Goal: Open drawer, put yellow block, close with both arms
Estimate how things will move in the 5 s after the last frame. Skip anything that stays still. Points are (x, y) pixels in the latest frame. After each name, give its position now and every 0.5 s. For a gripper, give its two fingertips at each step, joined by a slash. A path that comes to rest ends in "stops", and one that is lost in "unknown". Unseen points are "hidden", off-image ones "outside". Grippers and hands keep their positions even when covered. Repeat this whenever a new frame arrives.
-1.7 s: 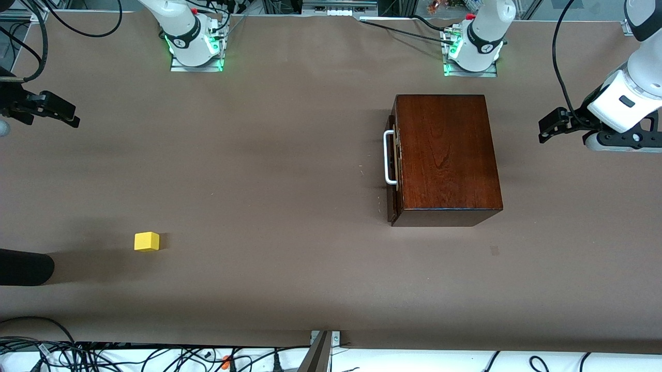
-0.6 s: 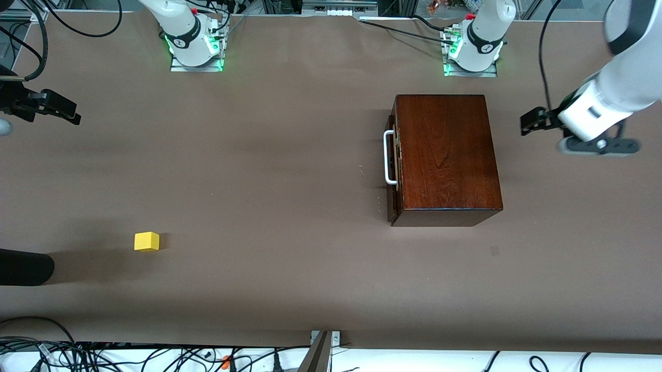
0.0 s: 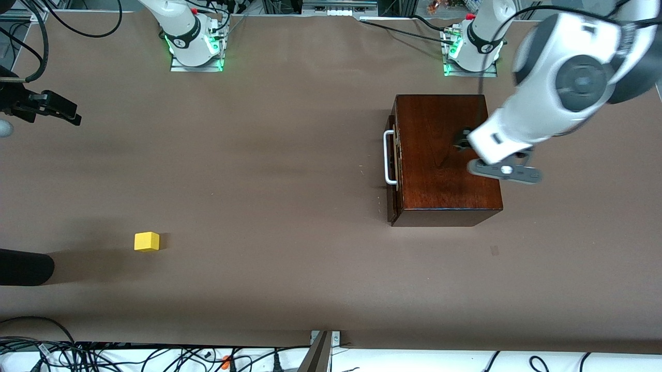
robot's left gripper: (458, 147)/(495, 154) (388, 144)/(421, 148) (365, 148)/(396, 148) (359, 148)/(388, 147) (356, 151)/(384, 150) (353, 154)/(381, 151) (347, 158)/(374, 155) (341, 157)/(368, 154) (359, 160)/(387, 155) (359, 167)/(387, 162) (348, 167)/(375, 163)

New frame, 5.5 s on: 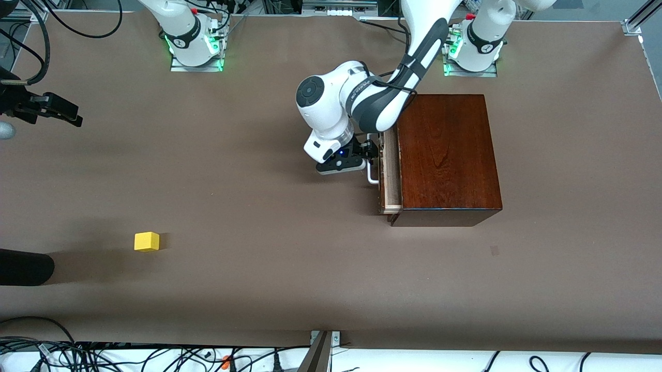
wooden drawer with white handle: (419, 158) (415, 158) (411, 158) (402, 158) (392, 158) stops
robot's left gripper: (342, 165)/(370, 161) (338, 161)/(365, 157) (334, 162)/(361, 158) (325, 162)/(352, 158) (314, 158)/(343, 154) (322, 137)/(352, 133) (401, 145)/(440, 143) (510, 147)/(552, 152) (518, 143)/(557, 150) (528, 131)/(569, 138) (539, 138)/(580, 140)
robot's right gripper: (37, 120)/(79, 123) (37, 120)/(79, 123) (37, 120)/(79, 123) (37, 120)/(79, 123) (35, 121)/(77, 124) (18, 140)/(62, 143) (29, 200)/(71, 203) (75, 235)/(111, 237) (112, 250)/(143, 252) (129, 247)/(158, 247) (140, 245)/(157, 243)

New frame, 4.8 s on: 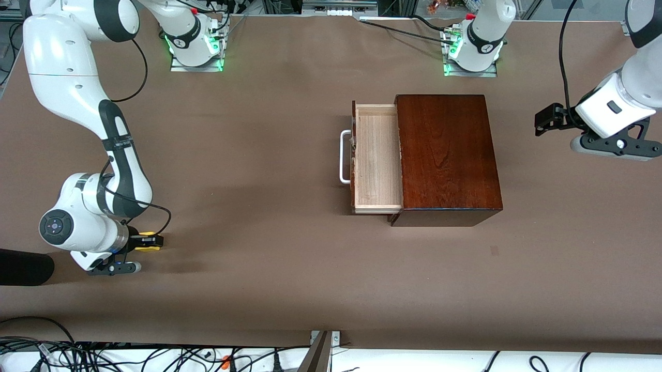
yellow block: (147, 242) (126, 237) (111, 192) (181, 150) (295, 122) (360, 119) (372, 131) (372, 141) stops
robot's left gripper: (538, 132)/(580, 137) (536, 144)/(577, 144) (553, 147)/(595, 145) (548, 147)/(590, 145) (548, 147)/(590, 146) (528, 160)/(570, 161) (525, 159)/(567, 161) (525, 159)/(567, 161) (525, 159)/(567, 161) (521, 155)/(562, 157) (468, 128)/(504, 144)
robot's right gripper: (137, 245)/(159, 244) (129, 244)/(146, 243) (76, 193)/(99, 193) (172, 147)/(190, 157) (290, 115)/(300, 133) (358, 112)/(361, 130) (370, 126)/(372, 143) (370, 134)/(371, 150) (368, 122)/(371, 151) (294, 111)/(305, 145) (176, 117)/(205, 144)

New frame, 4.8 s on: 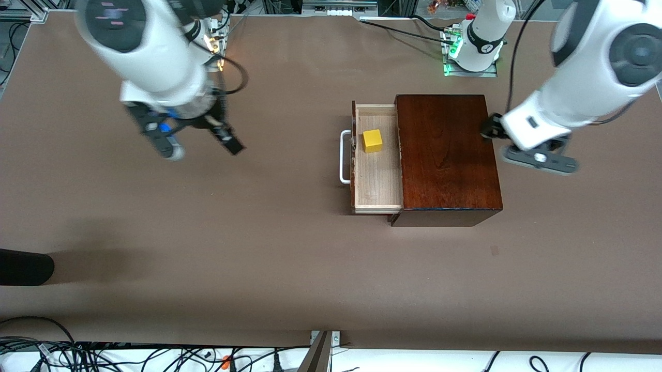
wooden drawer with white handle: (391, 158) (391, 158) (391, 158) (391, 158) (391, 158) (394, 158) (405, 158) (422, 158) (428, 158) (433, 158) (435, 158)
robot's left gripper: (485, 138)/(524, 148) (429, 122)/(452, 150) (356, 119)/(363, 151) (327, 128)/(326, 156) (334, 138)/(330, 164) (338, 137)/(335, 164) (353, 140)/(351, 167) (376, 146)/(376, 174) (381, 149)/(382, 177) (388, 139)/(397, 169) (446, 128)/(472, 157)
robot's right gripper: (211, 117)/(235, 147) (95, 124)/(132, 139) (39, 127)/(81, 132) (27, 131)/(70, 134) stops

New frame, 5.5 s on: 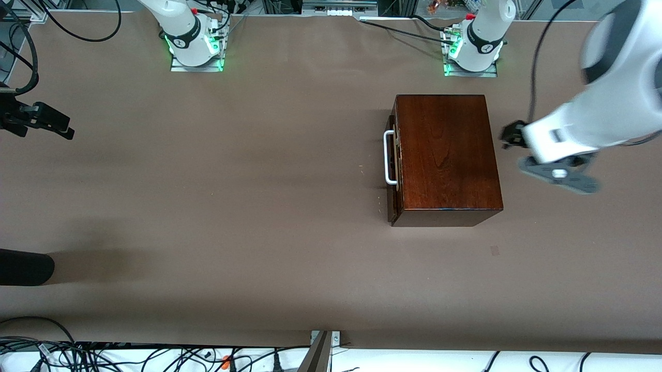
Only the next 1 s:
robot's left gripper: (507, 145)/(547, 160) (553, 139)/(597, 142) (544, 134)/(587, 131)

